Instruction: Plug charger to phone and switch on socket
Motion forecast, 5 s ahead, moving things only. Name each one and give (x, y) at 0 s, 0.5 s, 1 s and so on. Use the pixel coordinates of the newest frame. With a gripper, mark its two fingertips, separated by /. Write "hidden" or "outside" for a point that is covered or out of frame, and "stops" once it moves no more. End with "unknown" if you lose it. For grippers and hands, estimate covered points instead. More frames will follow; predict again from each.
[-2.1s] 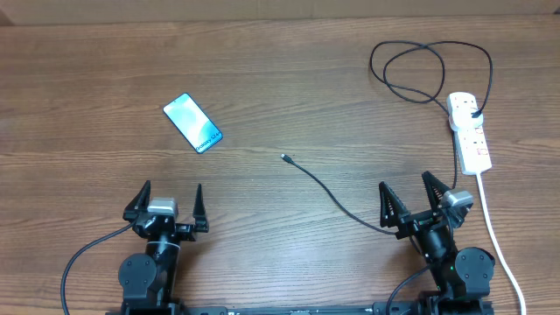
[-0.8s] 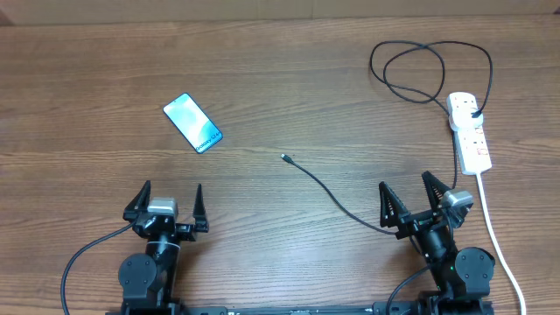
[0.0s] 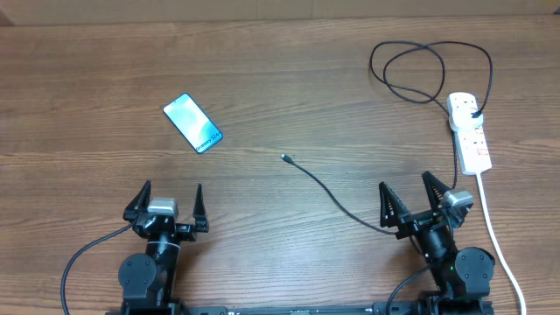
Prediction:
robot's left gripper: (150, 183)/(198, 186) (151, 184)/(198, 186) (173, 193)/(212, 191) (143, 171)/(187, 157) (172, 153)/(208, 134) (172, 152)/(206, 127) (175, 139)/(209, 114) (188, 146)/(216, 120) (185, 138)/(212, 111) (186, 143)/(213, 116) (185, 144)/(212, 117)

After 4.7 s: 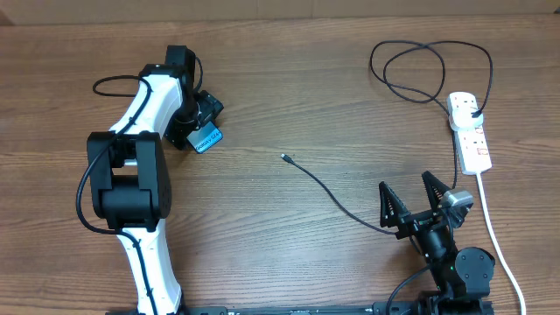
robot's left gripper: (186, 144)/(213, 117) (185, 144)/(211, 118) (178, 151)/(205, 126) (177, 147)/(204, 122) (178, 147)/(204, 123) (180, 146)/(203, 124) (181, 145)/(202, 126) (181, 145)/(201, 126) (181, 144)/(201, 126) (182, 144)/(202, 125) (189, 136)/(209, 117)

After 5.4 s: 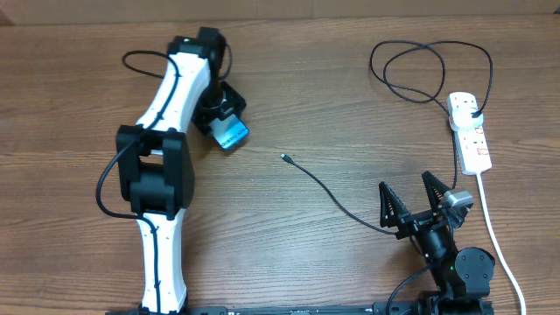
blue-screen smartphone: (220, 122) (241, 127) (263, 132) (277, 132) (274, 128) (270, 118) (270, 117) (271, 118) (272, 119) (306, 133) (299, 133)
robot's left gripper: (215, 134)/(238, 117) (250, 144)/(275, 129) (259, 147)/(284, 133) (274, 147)/(298, 130) (271, 145)/(295, 127) (264, 129)/(290, 111) (263, 131)/(288, 112) (265, 133)/(290, 113) (266, 131)/(290, 112) (225, 126)/(259, 100) (205, 112)/(238, 97)
robot's right gripper: (384, 184)/(423, 174) (384, 184)/(423, 174) (381, 185)/(418, 175) (369, 197)/(379, 193) (362, 205)/(369, 201) (334, 198)/(349, 201) (293, 155)/(318, 161) (265, 123)/(296, 133) (278, 121)/(282, 123) (306, 138)/(306, 138) (344, 94)/(344, 94)

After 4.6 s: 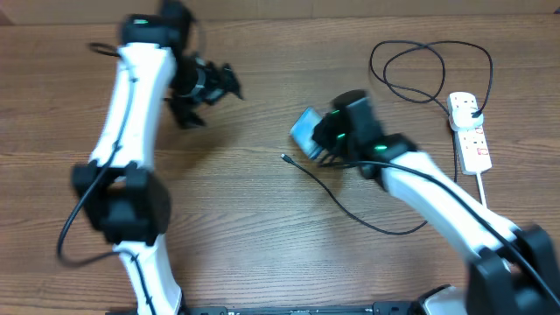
blue-screen smartphone: (312, 136) (295, 132) (278, 128) (266, 125) (259, 123) (252, 120) (247, 112) (243, 102) (247, 100) (258, 103) (269, 107)
robot's left gripper: (203, 123)/(238, 97) (215, 112)/(243, 101) (267, 131)/(274, 119) (276, 114)/(274, 98) (276, 110)/(274, 105) (254, 125)/(254, 124) (251, 90)/(251, 90) (252, 91)/(251, 90) (246, 93)/(246, 93) (279, 103)/(279, 103) (277, 100)/(277, 99)
robot's right gripper: (321, 129)/(321, 129) (335, 90)/(335, 90) (299, 111)/(299, 111) (283, 124)/(283, 124) (281, 121)/(281, 121) (321, 140)/(355, 131) (285, 172)/(314, 151) (293, 160)/(293, 160) (309, 155)/(309, 155) (283, 173)/(283, 173) (289, 153)/(289, 153)

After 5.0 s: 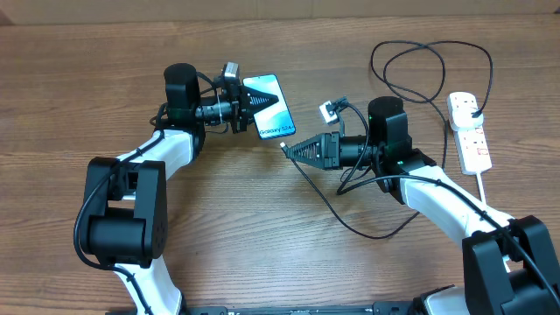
blue-screen smartphone: (269, 107) (269, 105) (270, 103) (270, 102) (269, 101) (269, 100) (265, 96) (261, 92) stops
black charger cable plug: (285, 149) (285, 144) (284, 138) (285, 136) (285, 135) (286, 134) (285, 132) (284, 129) stops
robot's left gripper: (277, 100)/(277, 99) (276, 94)/(276, 94) (277, 94)/(277, 94) (277, 94)/(277, 93) (277, 93)/(277, 93) (276, 92)/(276, 92) (275, 89)/(275, 89) (277, 87)/(277, 87) (264, 82)/(264, 82) (270, 83)/(270, 82) (271, 83)/(271, 83)
robot's right gripper: (289, 153)/(289, 153) (287, 146)/(287, 146) (287, 141)/(287, 141) (287, 139)/(287, 139) (289, 139)/(289, 139) (290, 136)/(290, 136) (288, 133)/(288, 133) (287, 132)/(287, 132) (285, 130)/(285, 130) stops

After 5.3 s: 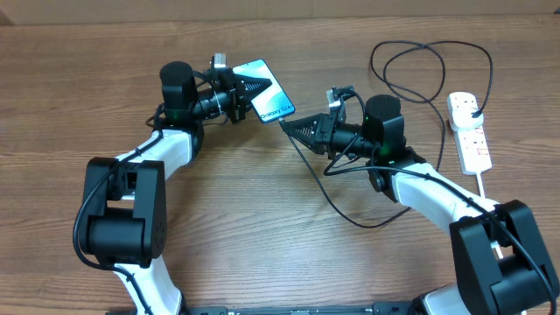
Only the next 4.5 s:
black charger cable plug: (283, 125) (283, 124) (283, 123) (283, 123) (283, 125) (283, 126) (283, 127) (283, 130) (282, 133) (282, 139)
robot's left gripper: (270, 83)/(270, 83) (270, 83)/(270, 82) (270, 83)/(270, 82) (270, 82)/(270, 82) (272, 83)/(272, 83) (273, 84)/(273, 83) (274, 85)/(274, 84) (276, 85)/(276, 85) (277, 88)/(278, 87) (281, 95)/(281, 94)

